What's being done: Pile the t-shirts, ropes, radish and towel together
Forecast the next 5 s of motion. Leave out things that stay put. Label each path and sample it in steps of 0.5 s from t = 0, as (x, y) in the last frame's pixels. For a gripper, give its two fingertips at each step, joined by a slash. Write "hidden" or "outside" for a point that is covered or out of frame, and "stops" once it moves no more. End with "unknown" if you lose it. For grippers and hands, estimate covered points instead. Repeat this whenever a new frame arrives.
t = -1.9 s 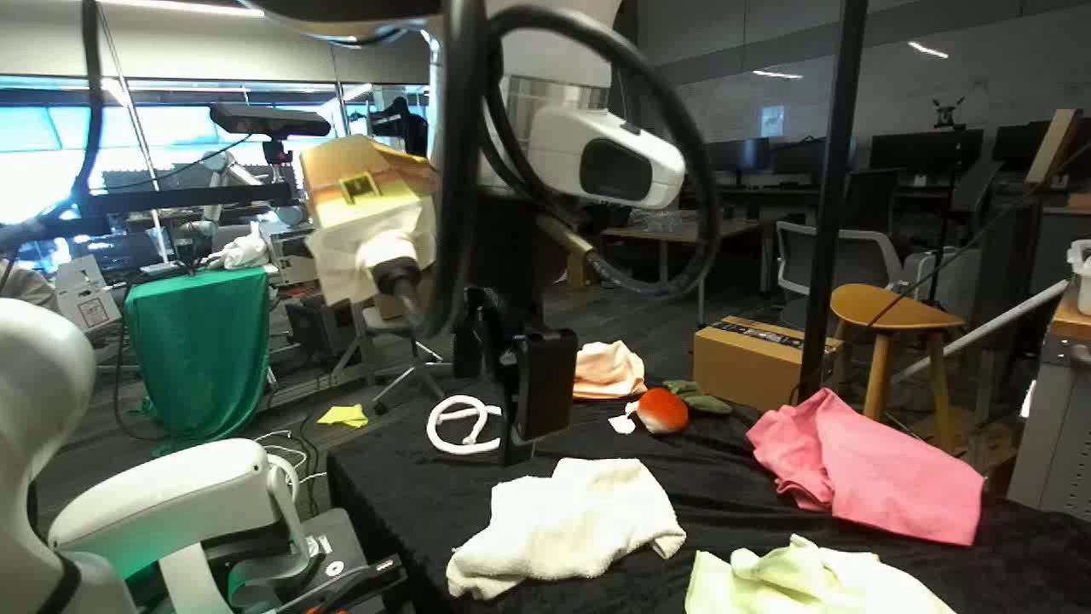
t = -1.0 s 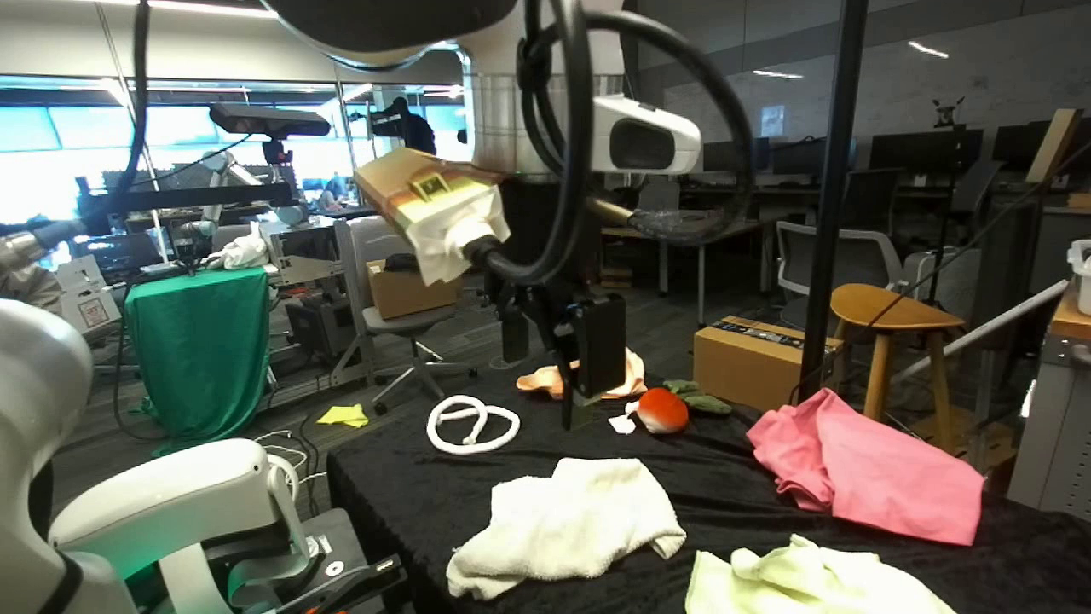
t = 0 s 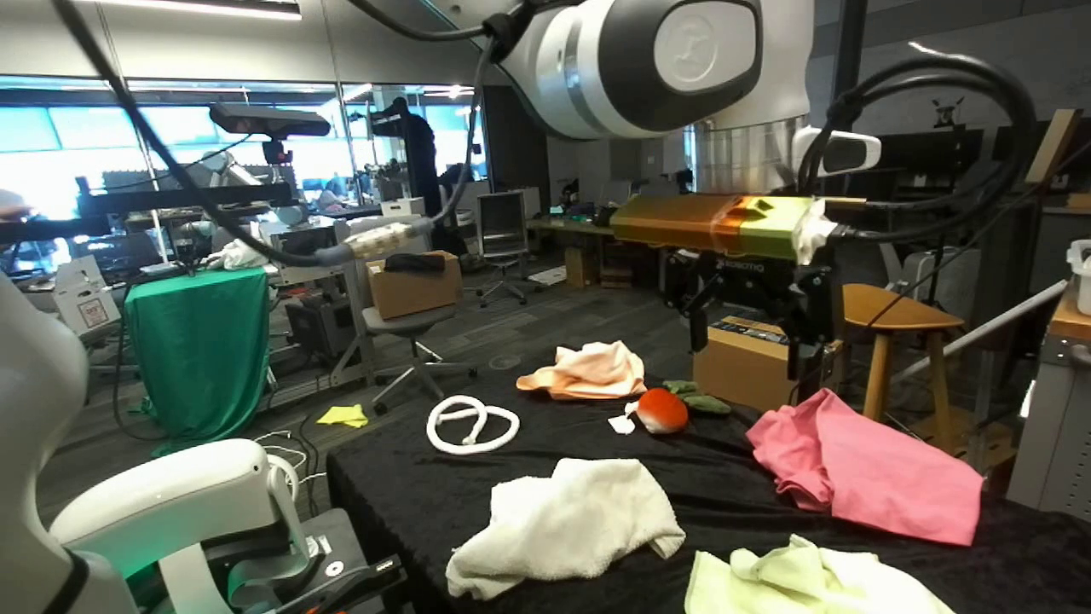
pink t-shirt: (866, 467) (866, 467) (866, 467) (866, 467) (866, 467) (866, 467) (867, 468) (877, 475) (885, 479) (877, 481) (836, 466)
gripper: (796, 375)/(705, 351) (804, 332)/(721, 318) (817, 350)/(741, 337) (842, 401)/(766, 383) (849, 438)/(776, 420) (860, 459)/(787, 443) (903, 465)/(825, 454) (931, 481)/(851, 467) (922, 486)/(883, 478) (899, 487)/(891, 485) (879, 460)/(870, 458)

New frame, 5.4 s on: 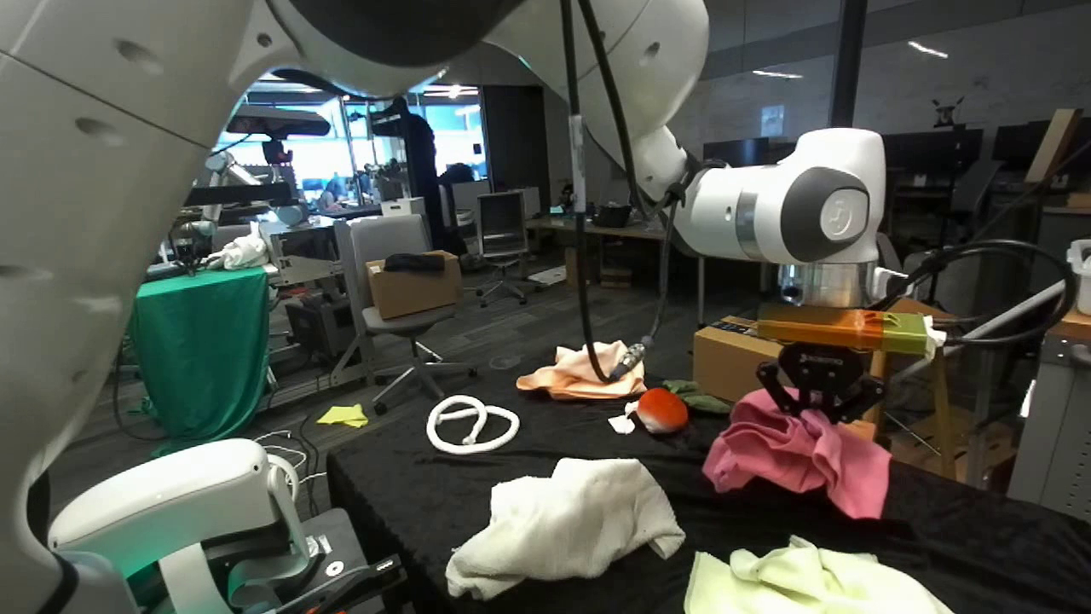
pink t-shirt: (798, 452) (662, 447) (558, 440) (533, 468) stops
gripper: (821, 449)/(812, 448) (678, 447)/(671, 444) (572, 438)/(567, 435) (563, 443)/(542, 430) (586, 433)/(534, 405) (576, 399)/(520, 381) (571, 353)/(518, 347) (594, 306)/(543, 304) (594, 296)/(548, 292) (591, 322)/(551, 315) (608, 346)/(570, 338)

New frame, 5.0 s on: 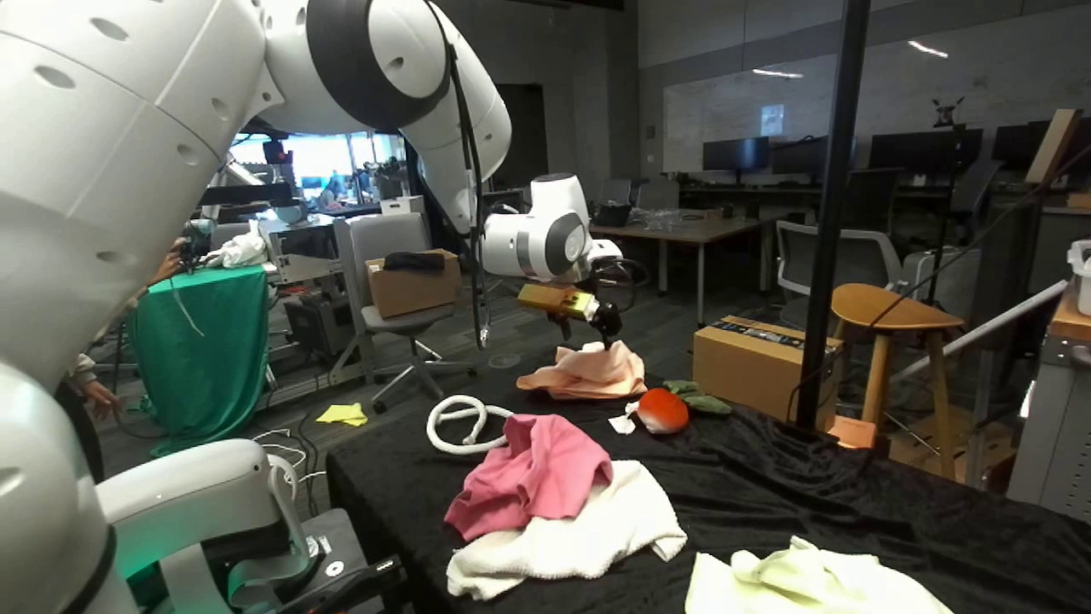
peach t-shirt: (586, 373) (586, 373) (586, 373) (586, 375) (586, 377) (576, 378) (573, 362) (577, 332) (598, 315) (609, 305) (585, 334)
gripper: (608, 346)/(570, 338) (611, 354)/(574, 346) (607, 365)/(571, 354) (598, 372)/(565, 359) (595, 373)/(581, 368) (572, 373)/(569, 372) (568, 317)/(565, 316) (588, 260)/(583, 260) (618, 214)/(614, 213) (609, 168)/(603, 166) (574, 168)/(569, 166)

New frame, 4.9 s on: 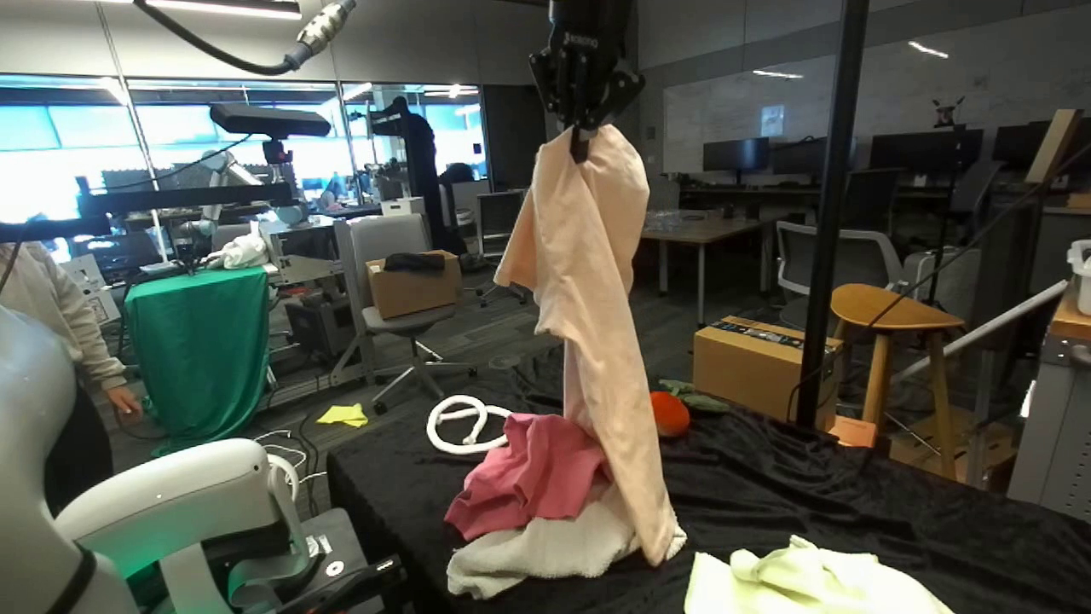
peach t-shirt: (590, 316) (571, 384) (552, 457) (549, 464) (552, 459) (556, 469) stops
gripper: (580, 161)/(575, 159) (554, 239)/(549, 236) (510, 354)/(505, 351) (481, 373)/(477, 370) (484, 356)/(479, 353) (511, 363)/(486, 343) (569, 368)/(527, 346) (625, 372)/(580, 358) (662, 386)/(617, 372) (687, 404)/(641, 391) (689, 414)/(647, 401)

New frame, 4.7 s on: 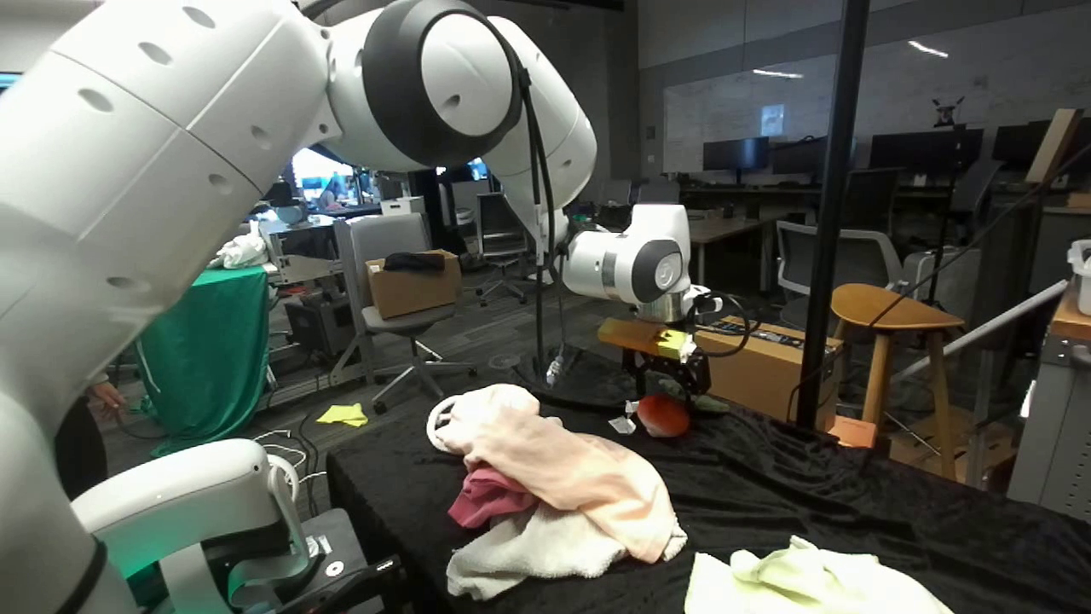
pink t-shirt: (525, 479) (525, 479) (525, 479) (525, 479) (525, 479) (510, 483) stops
red plush radish: (672, 409) (672, 409) (668, 411) (659, 407) (627, 396) (581, 419) (568, 426) stops
light yellow-green cloth: (808, 585) (808, 585) (808, 585) (808, 585) (808, 585) (795, 586) (789, 587) stops
white towel: (566, 525) (566, 525) (566, 525) (566, 525) (566, 525) (552, 530) (546, 533) stops
gripper: (690, 409)/(644, 396) (686, 416)/(651, 405) (673, 414)/(663, 411) (666, 410)/(658, 407) (635, 397)/(627, 394) (581, 428)/(574, 424) (560, 441)/(552, 436) (590, 437)/(557, 419) (641, 420)/(592, 394) (728, 437)/(671, 402) (836, 491)/(765, 438)

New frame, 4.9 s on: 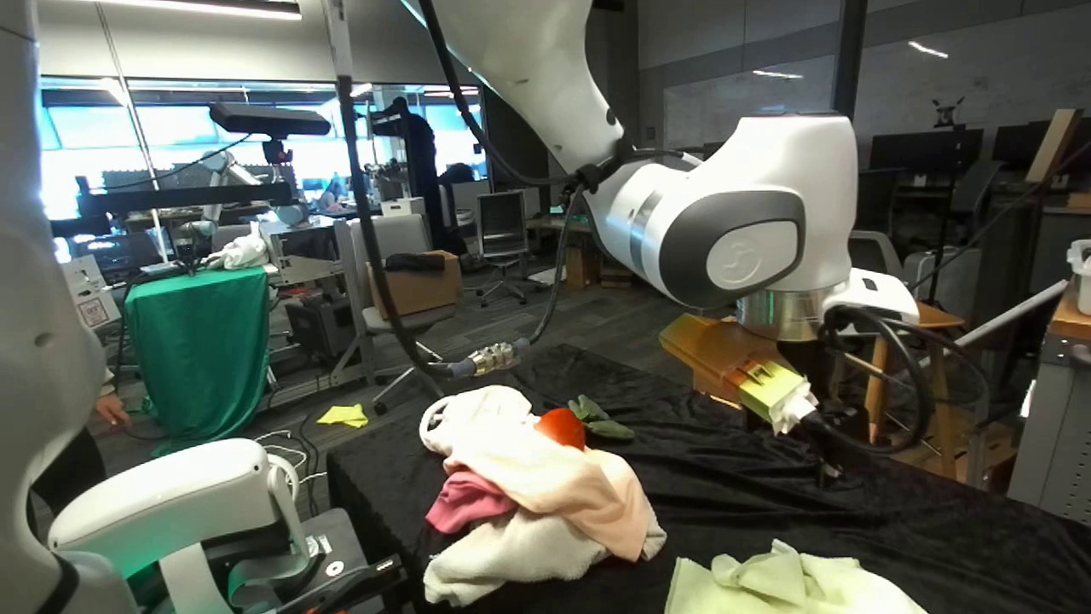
light yellow-green cloth: (786, 588) (786, 588) (786, 588) (786, 588) (786, 588) (786, 588) (783, 588) (778, 588) (770, 573) (758, 523) (687, 432)
gripper: (823, 482)/(754, 432) (900, 559)/(817, 483) outside/(832, 549) outside/(808, 559) outside/(767, 558) outside/(764, 580) outside/(788, 606) outside (799, 582)/(794, 576) (772, 456)/(767, 452) (655, 348)/(651, 345)

